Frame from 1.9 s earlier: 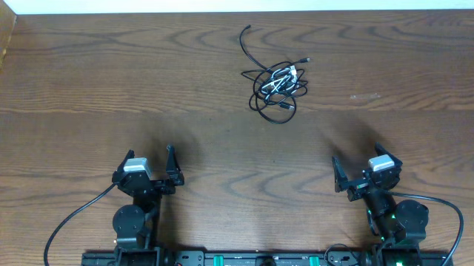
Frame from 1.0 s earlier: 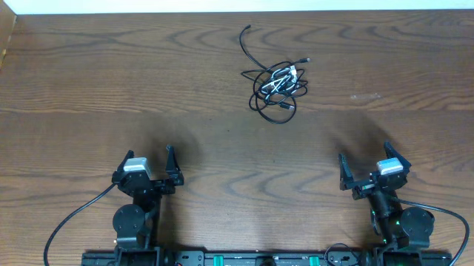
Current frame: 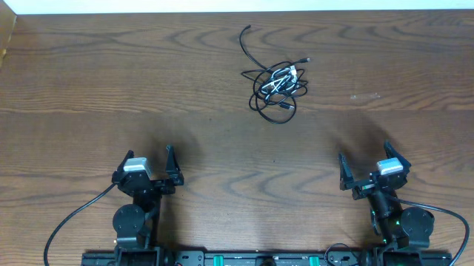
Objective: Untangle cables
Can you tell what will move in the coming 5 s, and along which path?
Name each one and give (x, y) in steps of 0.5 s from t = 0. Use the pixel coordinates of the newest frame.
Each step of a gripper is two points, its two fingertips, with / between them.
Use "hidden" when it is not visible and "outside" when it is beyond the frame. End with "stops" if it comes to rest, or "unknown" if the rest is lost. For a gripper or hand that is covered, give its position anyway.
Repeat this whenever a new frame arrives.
robot's left gripper: (134, 152)/(171, 149) (134, 152)/(171, 149) (134, 152)/(171, 149) (133, 152)/(171, 149) (133, 152)/(171, 149) (128, 146)/(167, 143) (130, 120)/(172, 120) (157, 72)/(200, 79) (210, 54)/(245, 64) (253, 62)/(281, 75) (260, 62)/(279, 72)
robot's right gripper: (341, 154)/(381, 143) (341, 154)/(381, 143) (341, 154)/(381, 143) (338, 156)/(378, 143) (335, 157)/(373, 145) (339, 158)/(379, 145) (341, 142)/(381, 127) (342, 117)/(380, 107) (339, 107)/(374, 96) (338, 110)/(373, 99) (338, 113)/(374, 102)

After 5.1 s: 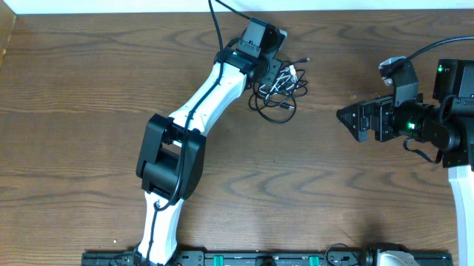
long black cable: (274, 87) (272, 90) (261, 102) (259, 106) (261, 103) (259, 100) (263, 97) (233, 126) (228, 129) (223, 133) (218, 137)
thin black cable: (278, 85) (275, 89) (264, 106) (261, 110) (265, 110) (266, 109) (287, 106) (263, 137) (250, 140) (237, 144) (224, 148)
coiled white cable: (279, 81) (274, 85) (259, 101) (259, 105) (260, 102) (258, 98) (289, 103) (245, 133) (234, 136) (223, 139) (212, 143)
robot's left gripper: (264, 62)/(276, 68) (268, 65)/(269, 65) (265, 53)/(266, 53) (271, 59)/(272, 59) (263, 40)/(265, 40) (259, 38)/(261, 38) (186, 44)/(188, 43) (136, 61)/(138, 60) (145, 62)/(147, 61) (168, 16)/(169, 16) (173, 87)/(187, 84)
robot's right gripper: (338, 113)/(374, 102) (339, 113)/(374, 102) (332, 100)/(361, 96) (291, 98)/(312, 98) (269, 98)/(290, 97) (277, 97)/(280, 97) (310, 101)/(310, 101) (373, 75)/(373, 75) (336, 81)/(347, 82) (291, 91)/(312, 90) (290, 97)/(312, 98)

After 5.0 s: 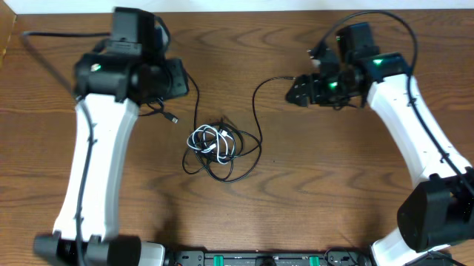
long black cable: (218, 137) (219, 137) (220, 138) (222, 138) (224, 138) (230, 119) (237, 99) (238, 92) (236, 91) (254, 86) (283, 98)
thin black cable: (224, 148) (224, 148) (224, 148) (225, 148) (225, 148) (233, 125) (241, 103) (249, 96) (248, 96) (261, 97) (281, 100)
coiled white cable: (212, 143) (212, 143) (212, 143) (212, 144) (212, 146) (221, 120) (231, 93) (235, 84) (237, 82) (242, 75) (278, 87)
robot's left gripper: (173, 87)/(187, 84) (189, 118)/(205, 111) (196, 132)/(214, 122) (195, 138)/(215, 126) (217, 133)/(221, 130) (226, 99)/(227, 98) (233, 54)/(234, 54) (234, 58)/(235, 57) (237, 58)/(238, 57) (226, 51)/(227, 50) (163, 59)/(164, 58)
robot's right gripper: (290, 97)/(312, 98) (308, 93)/(331, 97) (311, 96)/(335, 100) (312, 97)/(336, 101) (312, 98)/(337, 101) (304, 99)/(330, 101) (282, 88)/(304, 87) (266, 87)/(285, 85) (259, 89)/(275, 87) (290, 92)/(290, 92) (366, 88)/(366, 88)

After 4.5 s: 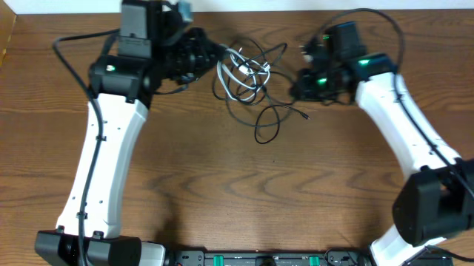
long black cable: (256, 86) (285, 99) (313, 113) (325, 92) (330, 101) (330, 104) (330, 106) (329, 101) (326, 91) (312, 92) (286, 96)
thin black cable: (262, 98) (283, 101) (303, 104) (309, 102) (317, 108) (319, 111) (319, 112) (316, 112) (309, 112) (301, 112) (295, 111)
coiled white cable: (243, 75) (280, 88) (318, 102) (314, 90) (327, 102) (329, 108) (328, 110) (321, 109) (305, 108) (292, 111) (285, 114)
robot's left gripper: (219, 51)/(220, 50) (163, 60)/(164, 59) (191, 59)/(196, 57) (232, 64)/(249, 63) (300, 78)/(317, 87) (323, 83)/(339, 94) (325, 89)/(340, 103) (334, 98)/(336, 100) (300, 73)/(301, 74) (268, 60)/(269, 60) (212, 54)/(213, 54)
robot's right gripper: (295, 91)/(295, 91) (366, 88)/(366, 88) (333, 78)/(333, 78) (344, 53)/(344, 53) (344, 56)/(344, 56) (344, 60)/(344, 60) (344, 61)/(344, 61) (344, 63)/(344, 63) (362, 63)/(362, 63) (365, 83)/(365, 83) (362, 101)/(362, 101)

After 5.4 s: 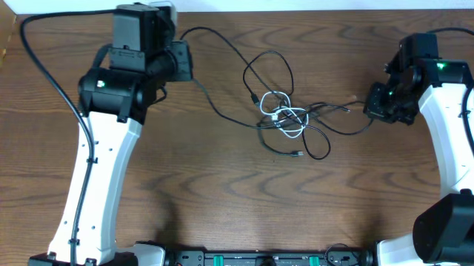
long black cable: (267, 98) (261, 100) (252, 110) (250, 118) (270, 92) (273, 108) (276, 124) (277, 137) (276, 136) (274, 136) (271, 134)
thin black cable: (295, 110) (293, 111) (284, 114) stops
coiled white cable: (284, 115) (282, 116) (265, 126) (267, 128) stops
robot's left gripper: (179, 51)/(180, 51) (142, 50)/(144, 50) (128, 62)/(129, 61) (145, 68)/(147, 67) outside outside outside (117, 36)/(119, 36) (116, 51)/(118, 50) (117, 52)/(119, 52) (123, 53)/(124, 53)
robot's right gripper: (371, 114)/(371, 114) (394, 118)/(394, 118) (397, 114)/(397, 114) (379, 104)/(379, 104) (391, 108)/(391, 108) (386, 116)/(387, 116) (346, 92)/(376, 98) (309, 119)/(342, 122) (295, 145)/(312, 146) (291, 148)/(301, 150) (290, 145)/(290, 145)

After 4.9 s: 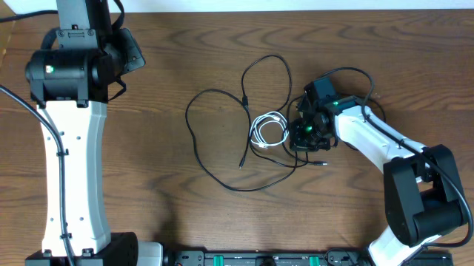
long black cable: (273, 136) (265, 124) (273, 117) (281, 110) (285, 107) (285, 109) (286, 110) (290, 99) (299, 86) (306, 88) (308, 89)
robot's left gripper: (120, 53)/(122, 52) (172, 66)/(173, 66) (250, 87)/(257, 89) (274, 85)/(293, 89) (286, 93)/(305, 92) (292, 94)/(293, 95) (266, 88)/(267, 89) (273, 66)/(275, 66) outside outside (299, 10)/(300, 10)
robot's right gripper: (291, 147)/(291, 147) (281, 97)/(281, 97) (284, 87)/(284, 87) (294, 63)/(294, 63) (290, 58)/(290, 58) (307, 51)/(307, 51) (384, 51)/(384, 51) (388, 75)/(388, 75) (331, 69)/(342, 71) (309, 55)/(327, 40) (305, 67)/(310, 32)

